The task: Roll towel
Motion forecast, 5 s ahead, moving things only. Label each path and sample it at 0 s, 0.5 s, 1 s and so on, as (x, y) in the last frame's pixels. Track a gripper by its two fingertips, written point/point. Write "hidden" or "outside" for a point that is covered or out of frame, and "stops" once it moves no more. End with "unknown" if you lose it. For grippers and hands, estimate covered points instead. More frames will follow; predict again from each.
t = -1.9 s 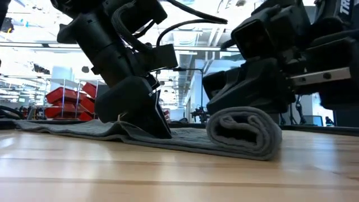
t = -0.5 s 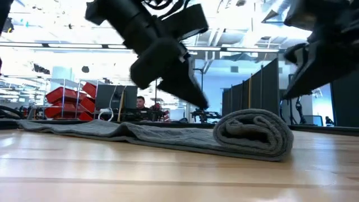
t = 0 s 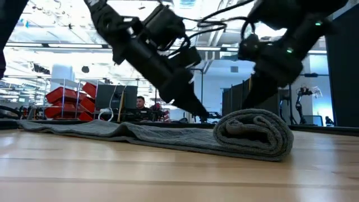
left gripper: (206, 117)/(209, 116) (186, 134)/(188, 132) (194, 120)/(196, 118) (203, 107)/(204, 105) (226, 89)/(228, 86) (256, 102)/(259, 99) (241, 131)/(244, 128) stops
right gripper: (243, 110)/(241, 108) (247, 123)/(243, 122) (270, 119)/(267, 117) (293, 115)/(290, 112) (328, 108)/(324, 104) (344, 148)/(338, 141) (329, 150)/(318, 142) (297, 149)/(290, 143) (287, 138)/(282, 134) (307, 145)/(300, 140) (286, 141)/(280, 136)

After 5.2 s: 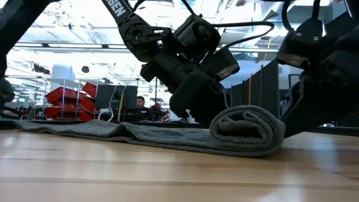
gray towel: (186, 134) (185, 134) (185, 134) (180, 134) (171, 133) (160, 132) (157, 128) (153, 128) (149, 128) (146, 128) (145, 129)
left gripper: (242, 133)/(245, 131) (240, 133)/(243, 131) (240, 133)/(243, 131) (237, 130)/(240, 128) (210, 122)/(213, 120) (155, 116)/(158, 114) (135, 42)/(141, 43) (136, 42)/(141, 41) (137, 42)/(140, 39) (149, 58)/(152, 54) (170, 85)/(172, 81)
right gripper: (277, 140)/(273, 135) (282, 138)/(277, 133) (287, 143)/(281, 137) (273, 146)/(268, 141) (259, 144)/(254, 140) (242, 138)/(238, 134) (227, 127)/(224, 123) (217, 124)/(214, 120) (207, 121)/(204, 117) (202, 119)/(198, 115) (198, 118)/(195, 114)

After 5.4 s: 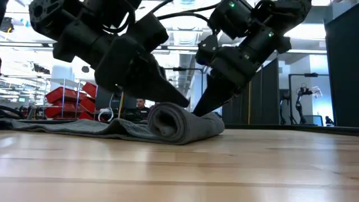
left gripper: (186, 107)/(188, 103) (175, 123)/(178, 120) (167, 107)/(171, 103) (165, 107)/(168, 104) (163, 108)/(166, 105) (153, 105)/(157, 102) (150, 120)/(154, 116) (163, 109)/(167, 104) (175, 111)/(178, 108) (177, 124)/(180, 122) (176, 128)/(179, 126)
right gripper: (196, 117)/(192, 113) (215, 96)/(211, 93) (195, 118)/(192, 114) (195, 113)/(193, 111) (196, 104)/(193, 101) (183, 103)/(180, 99) (198, 116)/(195, 113) (219, 127)/(216, 123) (228, 137)/(224, 133) (225, 138)/(221, 135) (213, 133)/(210, 130)

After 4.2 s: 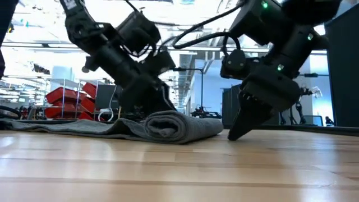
gray towel: (141, 130) (142, 129) (143, 127) (143, 127) (143, 128) (143, 127) (143, 127) (135, 125) (126, 123) stops
left gripper: (178, 122)/(181, 120) (177, 126)/(180, 124) (176, 128)/(179, 126) (176, 128)/(179, 126) (175, 127)/(178, 125) (175, 118)/(177, 116) (181, 93)/(184, 89) (168, 88)/(171, 84) (156, 83)/(158, 78) (137, 92)/(140, 89) (132, 119)/(136, 117)
right gripper: (232, 141)/(228, 137) (220, 136)/(217, 133) (208, 125)/(205, 122) (212, 131)/(208, 127) (215, 139)/(211, 135) (208, 133)/(204, 129) (208, 134)/(205, 130) (196, 121)/(193, 117) (184, 108)/(181, 105) (165, 98)/(162, 96) (162, 102)/(159, 100)

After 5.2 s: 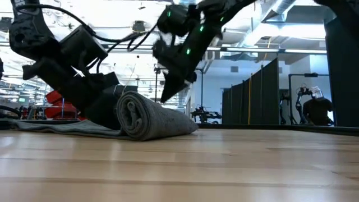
gray towel: (126, 123) (123, 124) (116, 126) (117, 126) (117, 127) (117, 128) stops
left gripper: (135, 128)/(138, 126) (131, 128)/(134, 126) (119, 127)/(123, 126) (119, 127)/(123, 126) (133, 121)/(136, 118) (139, 126)/(143, 124) (146, 132)/(150, 130) (139, 132)/(142, 130) (128, 124)/(131, 122) (126, 126)/(129, 124) (123, 128)/(127, 127)
right gripper: (163, 103)/(160, 101) (153, 109)/(150, 107) (159, 123)/(156, 120) (162, 98)/(159, 95) (153, 106)/(150, 103) (160, 114)/(158, 110) (168, 121)/(165, 118) (155, 99)/(153, 96) (156, 125)/(154, 122) (161, 125)/(158, 123) (166, 126)/(163, 124)

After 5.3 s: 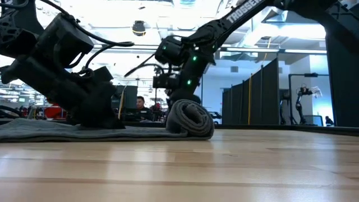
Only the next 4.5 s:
left gripper: (122, 130)/(126, 128) (122, 131)/(126, 129) (126, 119)/(129, 116) (129, 120)/(133, 117) (130, 135)/(134, 132) (121, 132)/(124, 129) (118, 126)/(122, 123) (144, 111)/(147, 108) (173, 108)/(176, 104) (167, 132)/(171, 128)
right gripper: (169, 126)/(166, 124) (165, 93)/(163, 91) (186, 81)/(175, 74) (192, 97)/(180, 81) (181, 127)/(176, 102) (187, 110)/(182, 90) (195, 98)/(188, 83) (206, 108)/(200, 99) (215, 115)/(209, 111) (225, 128)/(220, 126)

